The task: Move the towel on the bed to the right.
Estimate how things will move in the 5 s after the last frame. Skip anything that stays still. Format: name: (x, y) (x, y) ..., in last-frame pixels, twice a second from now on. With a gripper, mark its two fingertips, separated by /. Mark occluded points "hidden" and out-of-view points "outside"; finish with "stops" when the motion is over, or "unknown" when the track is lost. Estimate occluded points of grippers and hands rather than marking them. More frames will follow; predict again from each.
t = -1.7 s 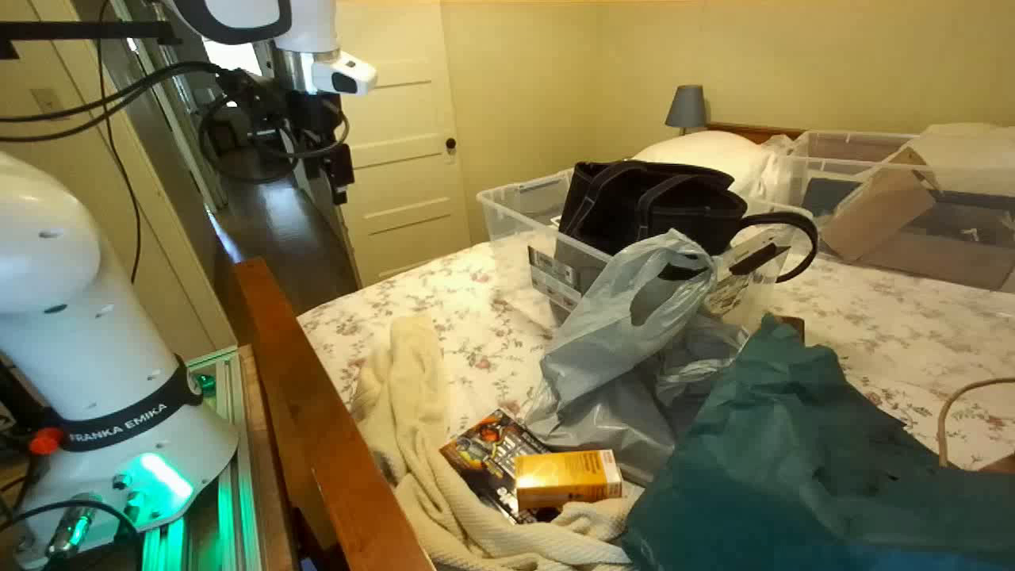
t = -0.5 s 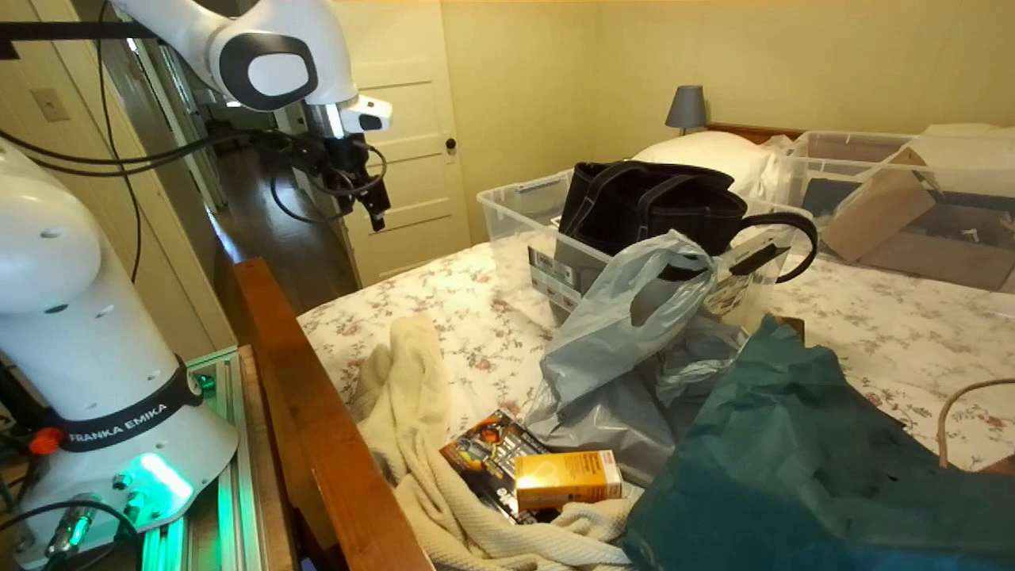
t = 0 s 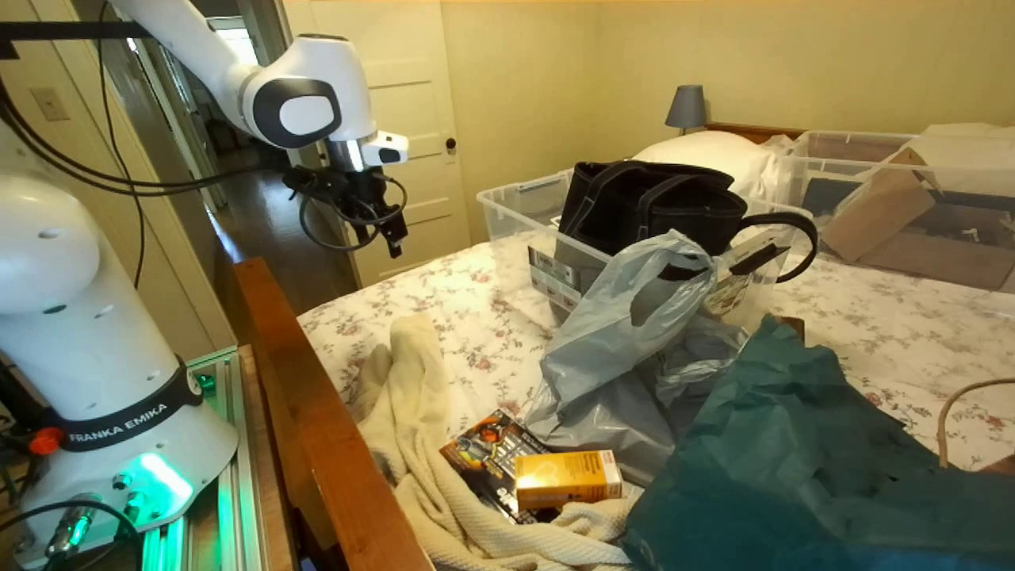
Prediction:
cream knitted towel: (449, 473) (449, 473) (449, 473) (449, 473) (449, 473) (449, 474) (450, 471) (454, 464) (459, 456) (463, 449) (470, 438)
yellow cardboard box: (568, 479) (568, 479) (568, 479) (568, 479) (568, 479) (568, 479) (568, 479) (571, 472) (574, 463) (577, 455) (582, 453)
dark printed packet: (506, 466) (506, 466) (506, 466) (506, 466) (506, 466) (506, 466) (506, 465) (507, 456) (509, 447) (511, 438) (512, 438)
gripper: (396, 255)/(366, 242) (399, 260)/(363, 255) (413, 285)/(373, 288) (418, 305)/(378, 308) (421, 331)/(381, 329) (422, 345)/(398, 342) (420, 337)/(414, 336) (435, 293)/(431, 293) (451, 240)/(446, 240) (454, 230)/(449, 230) (461, 216)/(457, 216)

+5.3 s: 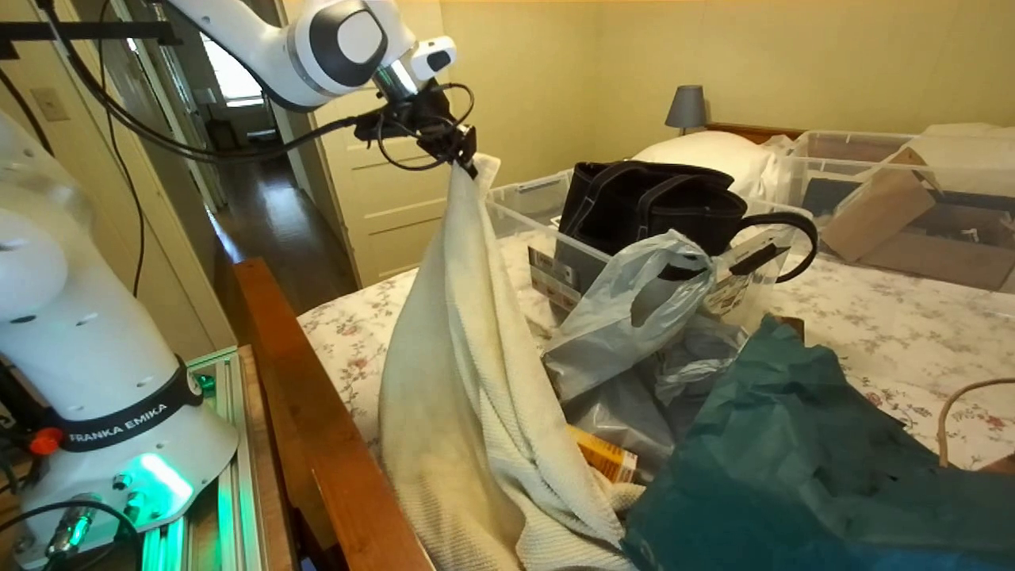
cream knitted towel: (484, 419) (509, 390) (532, 372) (555, 353) (551, 368) (545, 385) (539, 400) (536, 400) (539, 408) (545, 429) (541, 444)
gripper: (474, 176)/(469, 176) (493, 118)/(489, 118) (503, 69)/(499, 71) (515, 28)/(511, 30) (515, 40)/(511, 42) (502, 111)/(499, 113) (483, 152)/(481, 157) (479, 164)/(478, 168) (481, 199)/(482, 204) (495, 210)/(490, 221) (489, 204)/(470, 207)

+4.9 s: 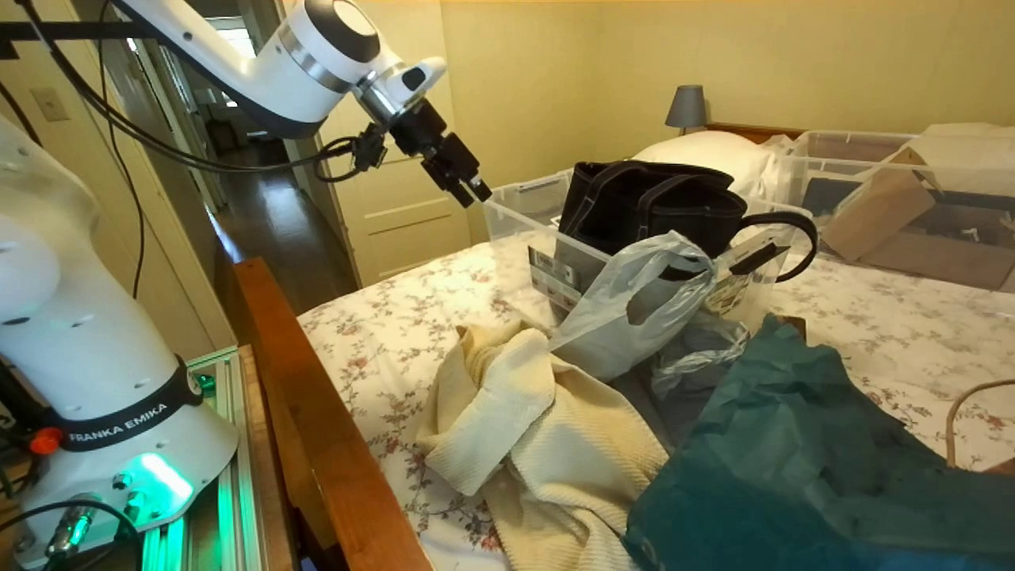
gripper: (488, 197)/(472, 204) (489, 237)/(468, 235) (487, 273)/(462, 267) (489, 309)/(458, 303) (498, 328)/(462, 325) (501, 351)/(468, 349) (503, 349)/(489, 348) (533, 295)/(533, 295) (509, 314)/(496, 315) (499, 346)/(466, 344) (502, 362)/(465, 358)

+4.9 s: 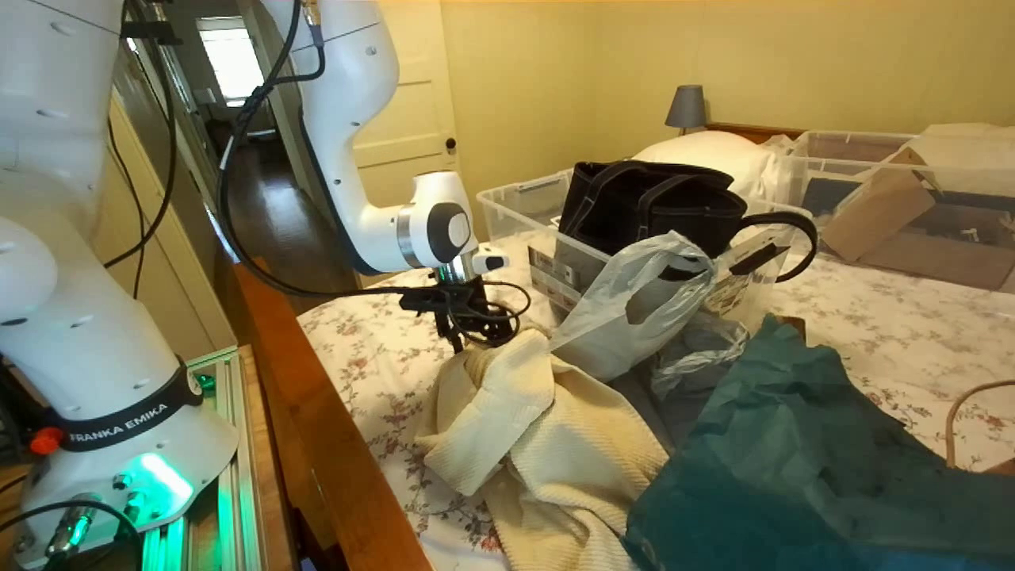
cream knitted towel: (541, 444) (541, 447) (541, 444) (537, 425) (522, 428) (521, 442) (521, 455) stops
gripper: (499, 359)/(461, 355) (501, 374)/(474, 370) (504, 355)/(495, 354) (522, 311)/(516, 311) (531, 311)/(527, 313) (524, 348)/(525, 349) (526, 408)/(530, 408) (526, 413)/(539, 413) (513, 328)/(543, 338) (509, 296)/(535, 301) (490, 270)/(502, 266)

